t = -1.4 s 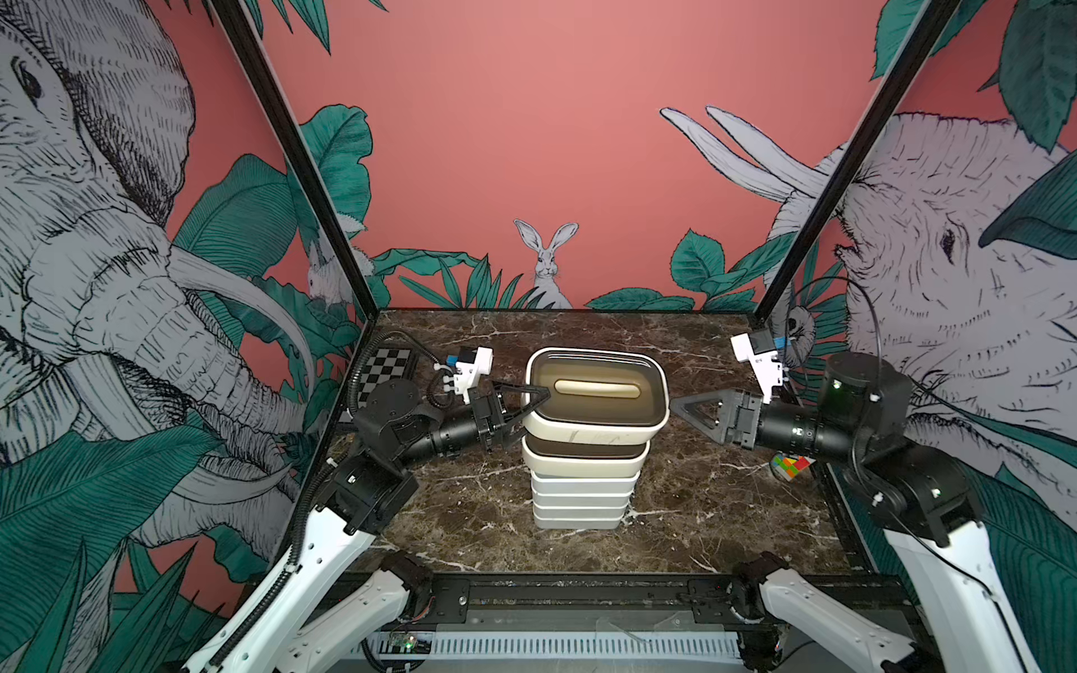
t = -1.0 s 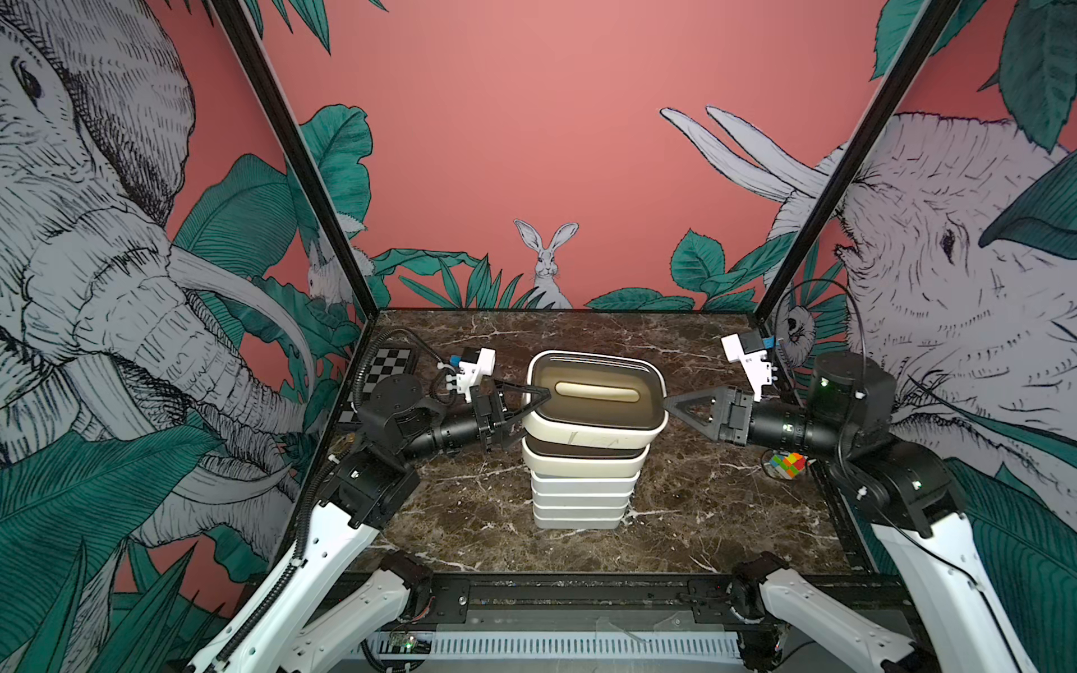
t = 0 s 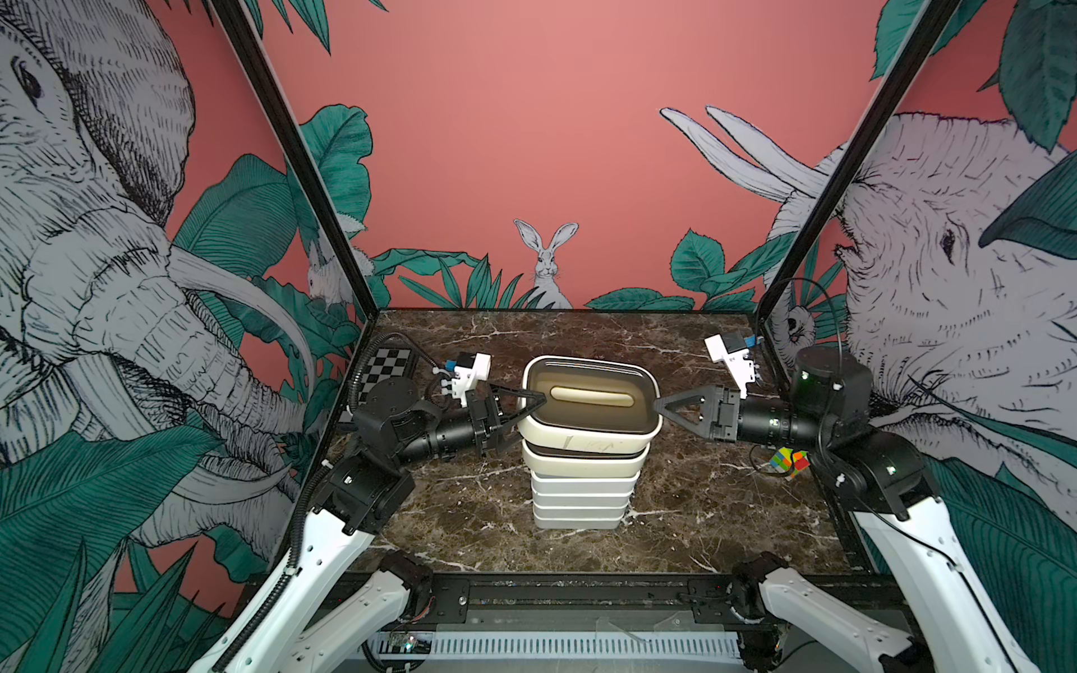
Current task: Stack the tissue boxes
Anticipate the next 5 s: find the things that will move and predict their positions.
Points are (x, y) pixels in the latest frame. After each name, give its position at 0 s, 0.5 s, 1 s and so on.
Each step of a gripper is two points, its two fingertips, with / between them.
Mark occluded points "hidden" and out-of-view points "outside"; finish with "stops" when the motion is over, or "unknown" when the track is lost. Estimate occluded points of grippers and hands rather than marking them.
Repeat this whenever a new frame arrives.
robot's left gripper: (539, 419)/(543, 398) (539, 420)/(544, 399) (536, 423)/(544, 404) (534, 424)/(543, 407) (541, 421)/(544, 400) (542, 424)/(545, 401) (538, 429)/(544, 409) (534, 437)/(546, 414) (518, 434)/(540, 413) (502, 432)/(534, 413) (498, 422)/(530, 407)

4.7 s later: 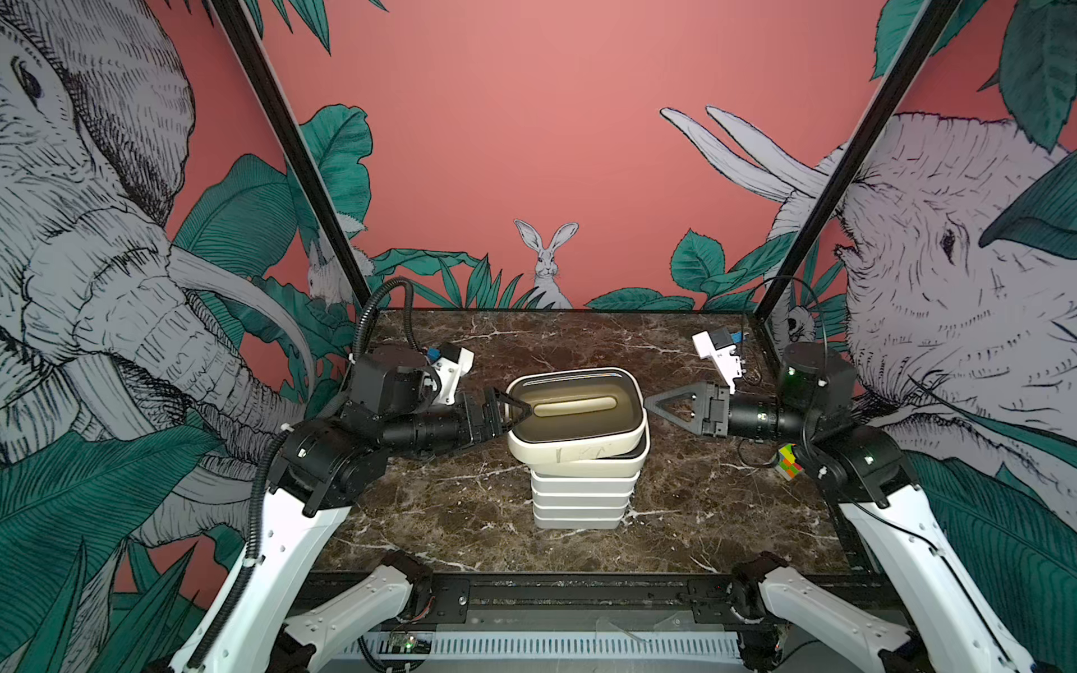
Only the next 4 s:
robot's left gripper: (495, 427)/(529, 411) (504, 416)/(534, 402) (515, 410)/(542, 395) (519, 403)/(545, 387) (517, 404)/(543, 390) (458, 357)/(503, 351) (392, 424)/(435, 416) (413, 405)/(453, 405) (421, 400)/(460, 403)
robot's right gripper: (645, 404)/(650, 408) (642, 400)/(647, 405) (642, 401)/(647, 405) (646, 403)/(652, 407) (649, 401)/(655, 404) (679, 380)/(704, 383) (728, 419)/(766, 438) (719, 413)/(756, 423) (686, 398)/(723, 397)

